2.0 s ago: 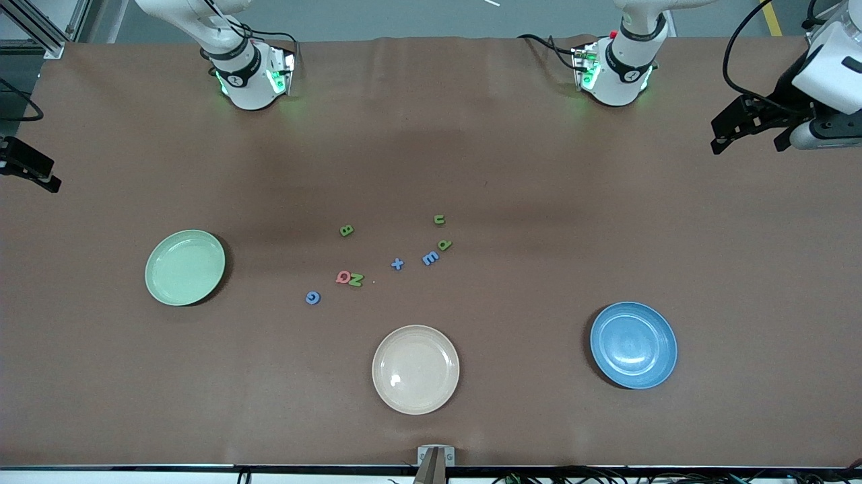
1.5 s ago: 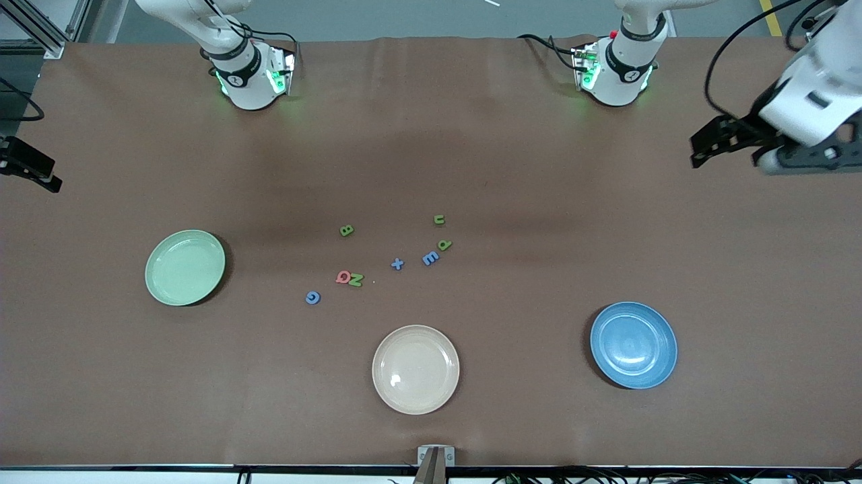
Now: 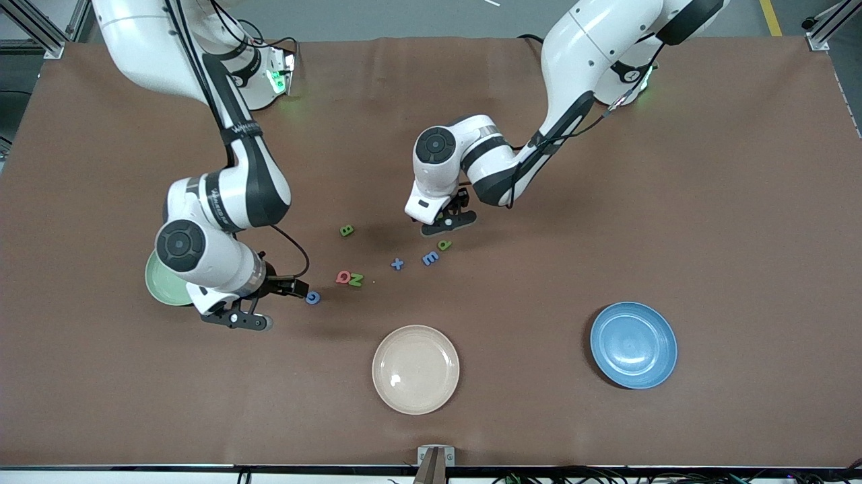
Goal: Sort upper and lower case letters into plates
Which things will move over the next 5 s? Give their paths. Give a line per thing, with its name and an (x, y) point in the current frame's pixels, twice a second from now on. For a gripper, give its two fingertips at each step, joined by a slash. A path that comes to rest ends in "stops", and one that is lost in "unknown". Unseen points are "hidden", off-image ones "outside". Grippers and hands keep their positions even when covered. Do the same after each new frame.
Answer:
robot's left gripper: (424, 220)/(452, 212) (427, 226)/(450, 220) (428, 223)/(443, 219) (459, 249)/(469, 245) (583, 299)/(594, 295) (647, 315)/(661, 311) (594, 314)/(631, 304) (482, 272)/(514, 258) (441, 262)/(469, 246) (439, 259)/(463, 244) (439, 254)/(459, 241)
robot's right gripper: (263, 288)/(301, 293) (277, 308)/(312, 314) (297, 296)/(327, 301) (297, 290)/(326, 294) (297, 295)/(325, 299) (303, 298)/(321, 301) (305, 299)/(317, 301) (237, 282)/(251, 284) (165, 266)/(178, 266) (176, 257)/(188, 257) (177, 257)/(199, 256)

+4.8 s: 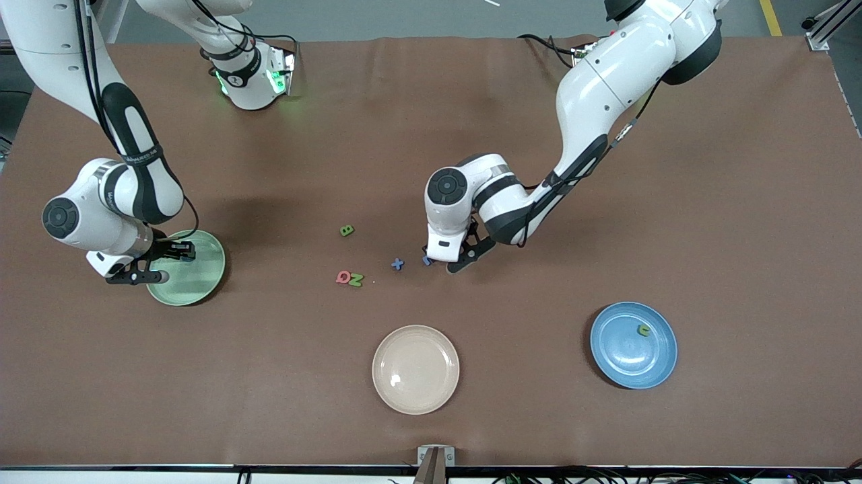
robot's left gripper: (440, 257)/(460, 243) (437, 251)/(455, 238) (438, 250)/(455, 239) (442, 249)/(452, 242) (483, 281)/(494, 272) (592, 316)/(604, 307) (635, 330)/(651, 322) (579, 322)/(612, 307) (472, 279)/(503, 262) (427, 270)/(453, 252) (420, 269)/(443, 253)
robot's right gripper: (178, 256)/(192, 256) (189, 257)/(224, 259) (272, 243)/(308, 249) (319, 233)/(354, 240) (326, 227)/(357, 234) (334, 223)/(363, 229) (337, 228)/(360, 234) (342, 230)/(356, 233) (339, 226)/(352, 229) (291, 237)/(305, 239) (206, 254)/(220, 254)

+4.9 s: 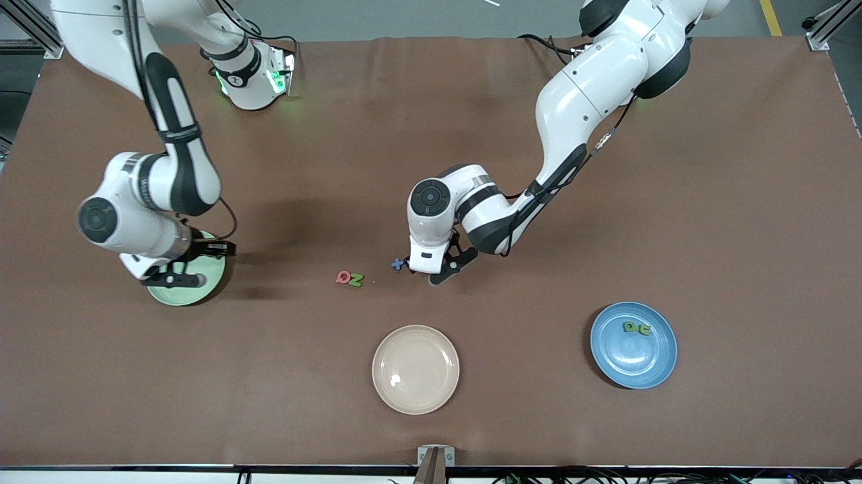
robot's left gripper: (420, 269)/(442, 253) (422, 267)/(440, 254) (427, 272)/(438, 264) (544, 336)/(556, 326) (620, 348)/(634, 338) (564, 342)/(591, 319) (446, 297)/(468, 276) (394, 275)/(410, 255) (395, 274)/(407, 255) (394, 274)/(403, 255) (395, 271)/(398, 265)
robot's right gripper: (216, 253)/(230, 253) (182, 254)/(197, 254) (190, 256)/(205, 255) (187, 256)/(209, 255) (185, 257)/(222, 257) (259, 254)/(296, 259) (290, 258)/(326, 265) (307, 262)/(342, 269) (314, 264)/(349, 263) (336, 270)/(367, 250) (334, 297)/(354, 268)

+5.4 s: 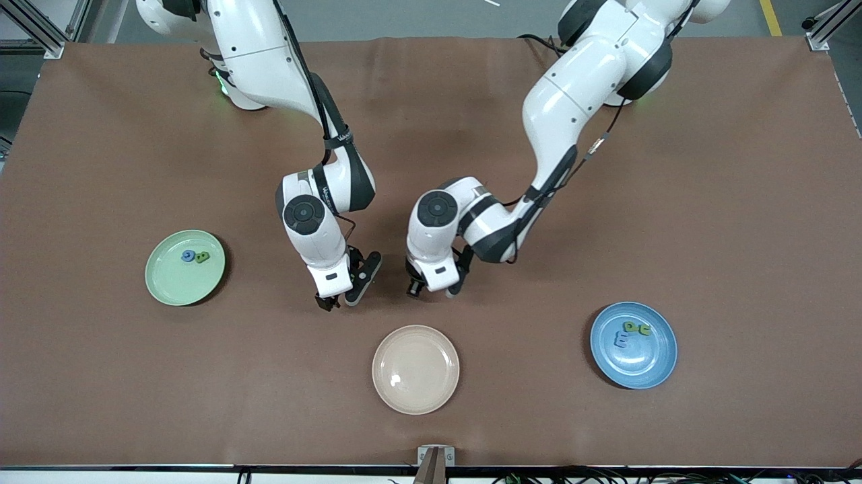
green letter N: hidden hidden hidden hidden hidden hidden (300, 276) (208, 278) hidden hidden hidden
robot's left gripper: (416, 284)/(416, 284) (453, 298)/(453, 298) (553, 325)/(553, 325) (626, 337)/(630, 333) (623, 349)/(644, 328) (624, 345)/(654, 319) (678, 308)/(723, 290) (726, 246)/(785, 233) (743, 187)/(802, 179) (729, 179)/(787, 173) (723, 186)/(782, 181)
robot's right gripper: (337, 304)/(355, 274) (347, 300)/(364, 270) (347, 298)/(363, 269) (353, 293)/(366, 268) (356, 288)/(363, 277) (353, 288)/(360, 276) (296, 293)/(304, 280) (198, 284)/(209, 272) (166, 270)/(178, 262) (163, 273)/(177, 269) (171, 283)/(185, 280)

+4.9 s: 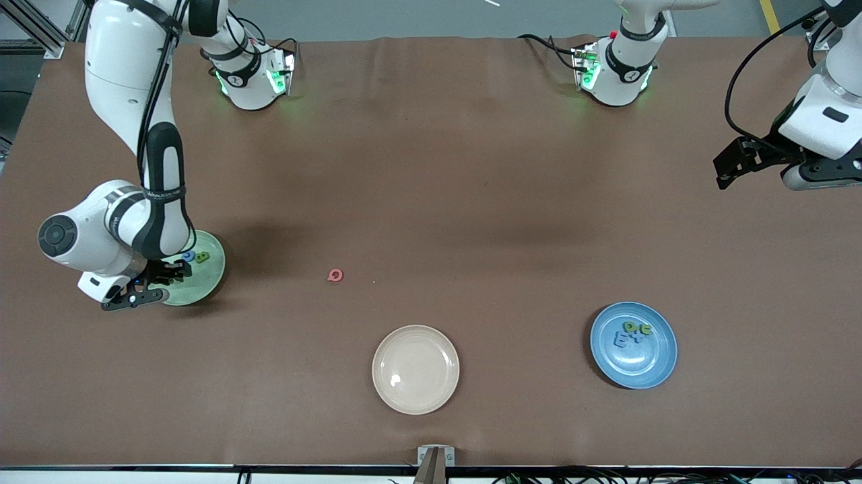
robot's right gripper: (169, 282)/(183, 279) (167, 287)/(192, 281) (197, 280)/(229, 277) (282, 262)/(315, 266) (320, 260)/(352, 266) (322, 267)/(352, 273) (326, 271)/(345, 275) (328, 273)/(340, 276) (278, 272)/(291, 275) (194, 272)/(208, 273) (190, 276)/(203, 276)

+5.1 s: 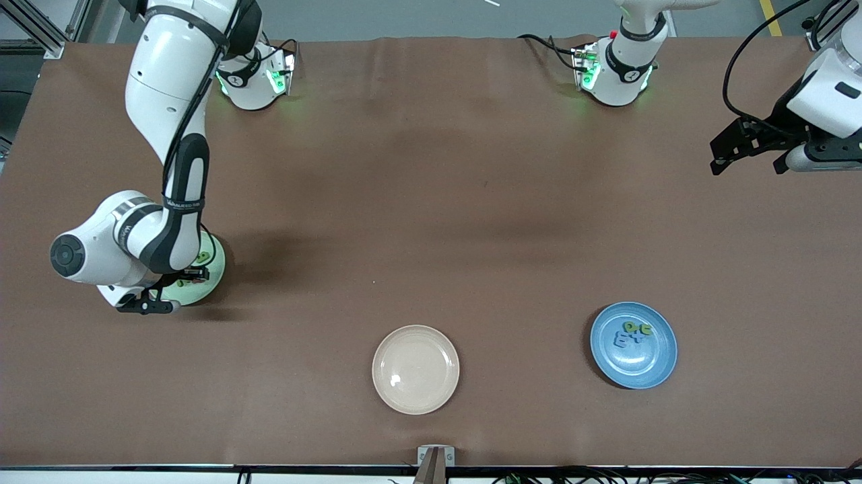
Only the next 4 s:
robot's right gripper: (194, 276)/(207, 276) (193, 276)/(209, 276) (175, 278)/(211, 276) (173, 274)/(209, 270) (189, 263)/(225, 262) (142, 240)/(183, 236) (89, 198)/(137, 192) (15, 184)/(72, 183) unknown

